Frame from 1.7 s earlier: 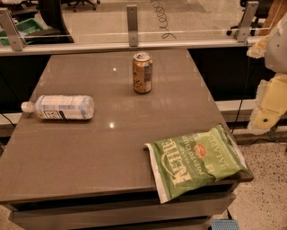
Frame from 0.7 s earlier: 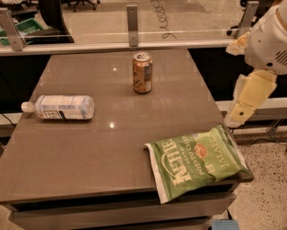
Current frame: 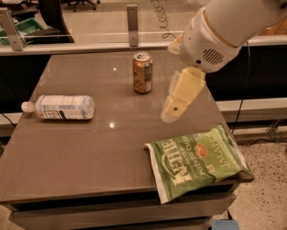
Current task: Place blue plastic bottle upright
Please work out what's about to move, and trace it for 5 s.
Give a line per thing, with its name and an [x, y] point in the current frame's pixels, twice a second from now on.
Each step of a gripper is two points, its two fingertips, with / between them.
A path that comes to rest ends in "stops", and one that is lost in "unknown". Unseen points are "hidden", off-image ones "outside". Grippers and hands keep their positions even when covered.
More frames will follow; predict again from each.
clear plastic bottle with blue and white label: [61, 107] [61, 107] [61, 107] [61, 107] [61, 107] [61, 107] [61, 107] [61, 107] [63, 105] [65, 99] [59, 95]
robot gripper with yellow fingers: [168, 119]/[170, 49] [140, 124]/[144, 55] [113, 126]/[120, 60] [87, 127]/[97, 65] [65, 126]/[74, 66] [58, 129]/[66, 70] [51, 131]/[58, 74] [47, 130]/[53, 80] [49, 123]/[53, 87] [51, 113]/[54, 87] [45, 104]/[50, 80]

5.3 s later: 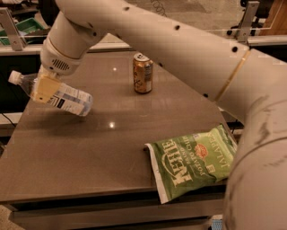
clear plastic bottle with blue and white label: [54, 94] [46, 85] [43, 50] [46, 45] [49, 55] [43, 72] [38, 83] [39, 89] [41, 94] stops
robot gripper with yellow fingers: [38, 102]/[46, 78] [28, 92]/[36, 67] [25, 53]/[36, 29] [28, 46]/[39, 23] [31, 57]/[42, 34] [24, 72]/[37, 50] [19, 83]/[32, 61] [21, 90]/[33, 66] [23, 96]/[35, 72] stops

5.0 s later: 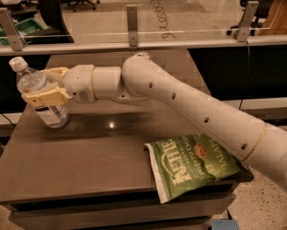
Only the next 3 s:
clear plastic bottle with blue and white label: [41, 95] [43, 94] [48, 94] stops
robot gripper with yellow fingers: [24, 97]/[36, 73] [28, 100]/[43, 71] [40, 111]/[61, 67] [53, 113]/[74, 65] [67, 115]/[87, 63] [84, 117]/[103, 61] [107, 116]/[124, 59]

